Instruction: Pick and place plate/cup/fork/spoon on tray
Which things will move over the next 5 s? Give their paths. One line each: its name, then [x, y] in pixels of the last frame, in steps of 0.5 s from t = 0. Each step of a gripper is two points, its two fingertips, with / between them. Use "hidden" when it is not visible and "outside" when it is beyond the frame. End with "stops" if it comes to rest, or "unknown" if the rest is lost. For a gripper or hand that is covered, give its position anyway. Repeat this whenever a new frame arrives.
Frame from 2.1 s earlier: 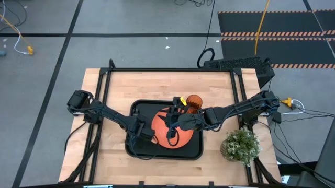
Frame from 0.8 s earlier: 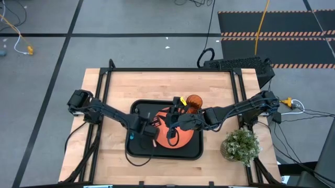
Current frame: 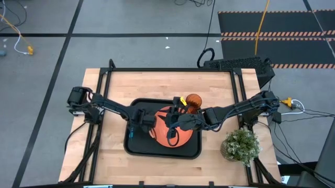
robot's left gripper: [145, 119]/[143, 120] [147, 117]/[142, 121] [149, 113]/[144, 118] [148, 111]/[144, 116] [143, 110]/[138, 115] [143, 111]/[139, 115] [145, 113]/[141, 118] [143, 109]/[140, 115] [139, 108]/[136, 114] [140, 107]/[138, 113] [142, 106]/[140, 113]

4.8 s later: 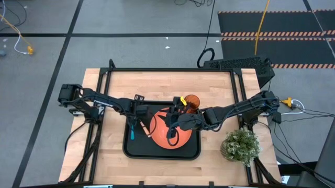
black tray: [162, 130] [163, 130] [170, 133] [173, 136] stops
orange plate: [171, 128] [172, 128] [179, 132] [182, 134] stops
amber cup: [191, 104] [193, 104] [201, 108] [204, 111] stops
fork with peach handle: [141, 123] [142, 122] [149, 124] [152, 128] [154, 131] stops
spoon with blue handle: [132, 124] [134, 123] [140, 124] [143, 128] stops
robot's left gripper: [141, 106]/[139, 112] [143, 107]/[141, 113] [150, 109]/[148, 115] [150, 109]/[150, 112] [152, 98]/[152, 101] [138, 92]/[137, 95] [120, 91]/[119, 95] [113, 88]/[112, 92] [114, 88]/[113, 92] stops
robot's right gripper: [158, 114]/[159, 110] [158, 114]/[159, 110] [158, 114]/[159, 110] [155, 114]/[156, 110] [158, 108]/[160, 105] [157, 100]/[159, 97] [153, 115]/[155, 112] [146, 123]/[148, 121] [150, 123]/[152, 121] [157, 125]/[159, 123] [156, 133]/[158, 131]

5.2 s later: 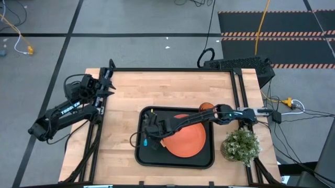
orange plate: [184, 136] [184, 136] [184, 136] [184, 136] [184, 136] [184, 136] [186, 137] [187, 138] [189, 139] stops
robot's right gripper: [154, 137]/[156, 134] [154, 139]/[155, 137] [146, 137]/[148, 135] [149, 133]/[151, 130] [154, 132]/[156, 129] [152, 135]/[155, 129] [153, 136]/[156, 131] [155, 133]/[157, 131] [155, 130]/[155, 130] [153, 124]/[154, 123] [151, 125]/[151, 125]

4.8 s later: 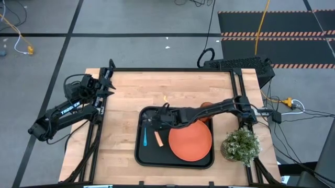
fork with peach handle: [155, 130] [149, 132] [136, 148] [128, 158] [122, 165] [122, 165] [122, 165] [122, 165] [122, 165] hidden hidden
robot's left gripper: [116, 89]/[114, 93] [118, 91]/[116, 94] [119, 91]/[118, 94] [119, 88]/[117, 91] [124, 90]/[122, 93] [123, 102]/[121, 105] [142, 103]/[141, 106] [130, 121]/[129, 123] [142, 146]/[141, 149] [130, 157]/[128, 167] [126, 166]/[122, 177]
robot's right gripper: [152, 126]/[153, 126] [146, 127]/[147, 127] [156, 129]/[157, 129] [155, 127]/[155, 127] [146, 121]/[146, 121] [151, 100]/[151, 100] [173, 86]/[173, 86] [200, 77]/[200, 77] [200, 71]/[200, 71] [198, 78]/[198, 78] [204, 86]/[204, 86]

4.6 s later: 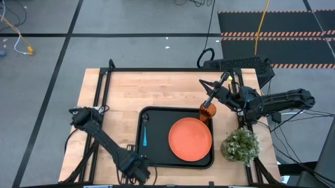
robot's left gripper: [131, 161]/[129, 172] [125, 166]/[121, 175] [123, 164]/[121, 169] [122, 163]/[121, 165] [119, 156]/[118, 157] [138, 137]/[137, 138] [154, 121]/[152, 121] [155, 125]/[154, 125] [154, 126]/[152, 126] [153, 126]/[152, 127] [153, 128]/[152, 128]
robot's right gripper: [199, 80]/[199, 80] [204, 87]/[204, 87] [204, 89]/[204, 89] [204, 89]/[204, 89] [204, 90]/[204, 90] [204, 90]/[204, 90] [203, 91]/[203, 91] [209, 87]/[209, 87] stops

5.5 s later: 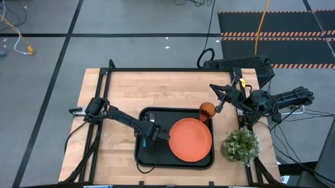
robot's left gripper: [152, 132]/[151, 132] [155, 131]/[150, 132] [157, 122]/[151, 123] [149, 111]/[145, 114] [137, 113]/[134, 115] [139, 114]/[135, 115] [141, 115]/[138, 117] [142, 115]/[138, 117] stops

